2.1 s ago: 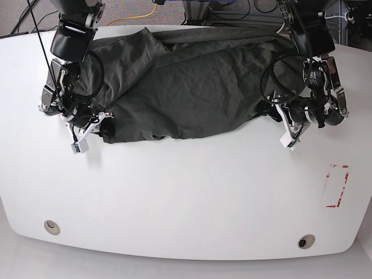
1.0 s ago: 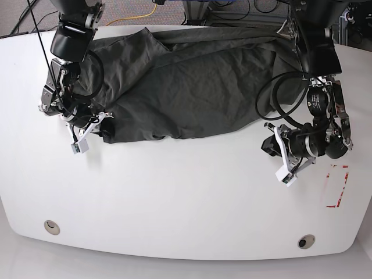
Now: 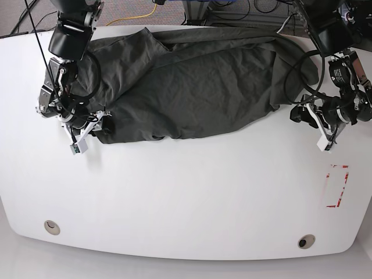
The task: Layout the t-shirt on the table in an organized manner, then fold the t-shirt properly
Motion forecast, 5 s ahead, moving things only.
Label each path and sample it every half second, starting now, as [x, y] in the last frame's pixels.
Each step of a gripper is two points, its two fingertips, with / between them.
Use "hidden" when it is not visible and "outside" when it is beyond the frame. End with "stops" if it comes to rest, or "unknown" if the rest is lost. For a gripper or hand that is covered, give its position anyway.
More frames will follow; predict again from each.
robot's left gripper: [307, 126]/[291, 121] [308, 125]/[292, 120] [308, 125]/[292, 120] [308, 125]/[292, 120] [308, 125]/[292, 120] [308, 125]/[292, 120] [306, 116]/[291, 111] [296, 110]/[282, 108] [276, 114]/[263, 111] [268, 107]/[262, 105] [269, 118]/[267, 117]
robot's right gripper: [111, 134]/[100, 135] [107, 142]/[93, 145] [107, 136]/[94, 138] [102, 139]/[88, 141] [101, 136]/[80, 138] [112, 133]/[93, 136] [108, 132]/[103, 133] stops

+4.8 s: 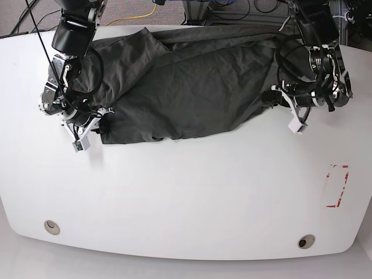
dark grey t-shirt: [183, 82] [183, 97] [186, 113] [193, 129] [189, 127] [186, 123] stops
robot's left gripper: [267, 105]/[264, 105] [270, 140]/[268, 138] [290, 155]/[288, 154] [307, 160]/[304, 158] [314, 141]/[307, 137] [317, 142]/[309, 138] [323, 163]/[304, 156] [329, 135]/[312, 133] [322, 140]/[305, 138] [308, 145]/[292, 143] [300, 140]/[285, 139]
robot's right gripper: [107, 132]/[104, 132] [102, 137]/[99, 138] [90, 158]/[87, 159] [86, 168]/[82, 170] [87, 150]/[84, 151] [89, 143]/[86, 144] [89, 142]/[86, 144] [93, 142]/[90, 143] stops

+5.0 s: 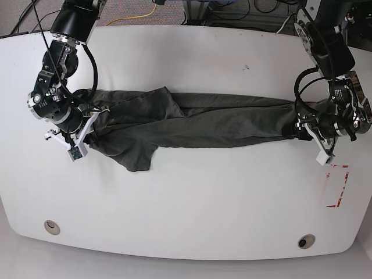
dark grey t-shirt: [186, 123] [186, 123] [186, 123] [186, 123] [186, 123] [188, 123] [193, 124] [198, 124] [196, 124] [186, 119] [195, 116]
robot's left gripper: [300, 140]/[285, 139] [305, 133]/[291, 132] [306, 130]/[296, 129] [304, 136]/[299, 136] [303, 138]/[299, 137] [298, 132]/[296, 132] [302, 134]/[302, 134] [307, 153]/[307, 152] [313, 143]/[312, 142] [312, 105]/[310, 104] [335, 126]/[320, 116]

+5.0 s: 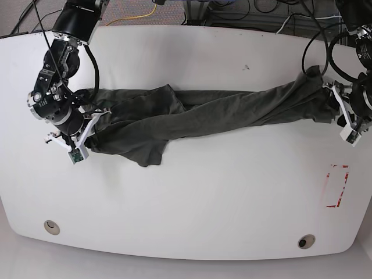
dark grey t-shirt: [195, 116] [195, 116] [195, 116] [195, 115] [194, 116] [194, 117] [210, 132] [227, 147] [240, 161] [256, 174] [256, 171]
robot's left gripper: [335, 126]/[320, 116] [324, 112]/[311, 106] [312, 107]/[299, 100] [309, 96]/[298, 90] [305, 92]/[301, 90] [310, 115]/[309, 114] [336, 156]/[335, 155] [348, 194]/[347, 194] [346, 207]/[345, 206] [362, 216]/[361, 215] [366, 194]/[364, 193]
robot's right gripper: [97, 146]/[93, 148] [98, 146]/[94, 148] [98, 146]/[94, 147] [98, 146]/[94, 148] [98, 146]/[94, 148] [98, 146]/[94, 148] [93, 160]/[90, 161] [94, 191]/[90, 192] [94, 207]/[91, 208] [73, 230]/[70, 231] [108, 191]/[83, 198]

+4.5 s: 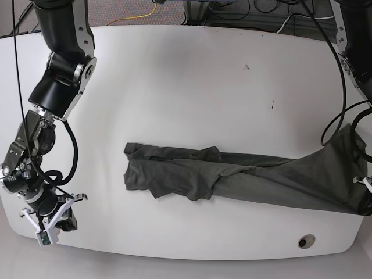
dark grey t-shirt: [256, 174] [256, 171] [256, 169] [256, 167] [256, 167] [256, 166] [256, 165] [247, 170] [231, 184] [213, 216] [208, 243]
robot's left gripper: [362, 216]/[361, 215] [366, 194]/[364, 193] [369, 174]/[368, 174] [371, 167]/[369, 166] [369, 163]/[368, 163] [369, 163]/[368, 163] [369, 164]/[368, 163] outside/[371, 176] [371, 231]/[370, 231] outside outside
robot's right gripper: [73, 230]/[70, 231] [108, 191]/[83, 198] [158, 177]/[136, 186] [176, 171]/[155, 178] [182, 163]/[162, 169] [178, 164]/[170, 166] [175, 168]/[175, 168] [139, 193]/[139, 193] [99, 236]/[98, 237] outside outside

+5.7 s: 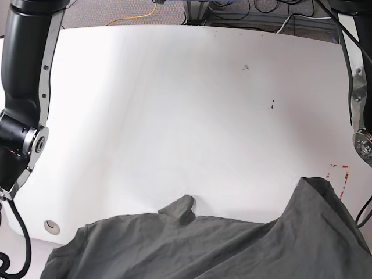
dark grey t-shirt: [218, 256] [214, 238] [192, 205] [172, 182] stops
robot's left gripper: outside outside [357, 188]/[356, 188] [347, 135]/[345, 134] [329, 137]/[323, 134] [311, 160]/[297, 160] [284, 158]/[271, 160] [277, 155]/[263, 159] [265, 164]/[251, 169] [259, 168]/[252, 171] [257, 174]/[257, 174]
robot's right gripper: outside [31, 278]/[31, 278] [64, 187]/[64, 187] [80, 135]/[79, 135] [88, 121]/[88, 121] [89, 122]/[89, 122] [89, 122]/[88, 122] [88, 125]/[87, 125] [88, 128]/[87, 129] stops

